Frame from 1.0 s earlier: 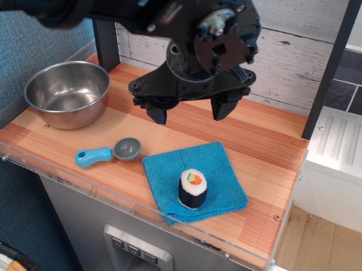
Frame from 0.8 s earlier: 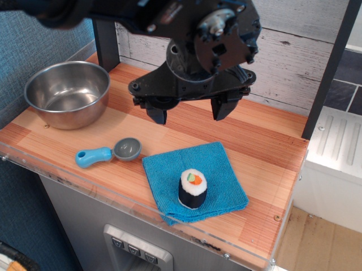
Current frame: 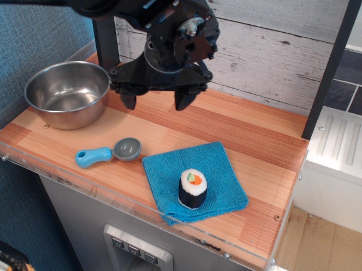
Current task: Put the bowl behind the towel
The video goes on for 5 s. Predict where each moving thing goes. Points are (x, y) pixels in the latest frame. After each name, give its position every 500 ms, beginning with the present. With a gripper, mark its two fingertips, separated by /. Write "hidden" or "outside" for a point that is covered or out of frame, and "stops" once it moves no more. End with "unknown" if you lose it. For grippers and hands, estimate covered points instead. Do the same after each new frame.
stainless steel bowl: (67, 95) (67, 95) (67, 95) (67, 95) (65, 96) (53, 107) (71, 104) (98, 96) (126, 89) (185, 90) (221, 99)
black robot gripper: (131, 109)/(179, 110) (115, 100)/(158, 106) (85, 88)/(127, 92) (79, 102)/(120, 103) (84, 107)/(112, 110) (87, 110)/(100, 114) (110, 105)/(120, 108) (139, 97)/(149, 100) (168, 89)/(178, 91) (224, 93)/(234, 95) (257, 103)/(267, 106)

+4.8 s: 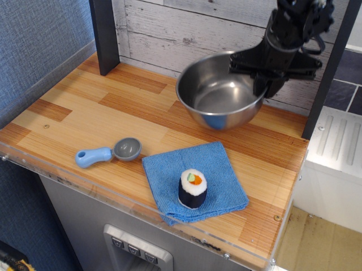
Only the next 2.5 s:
stainless steel bowl: (221, 91) (222, 107) stops
black robot gripper: (257, 95)/(268, 98) (254, 113)/(267, 116) (247, 118)/(269, 121) (239, 122)/(277, 126) (233, 100)/(277, 99) (224, 75)/(271, 69)

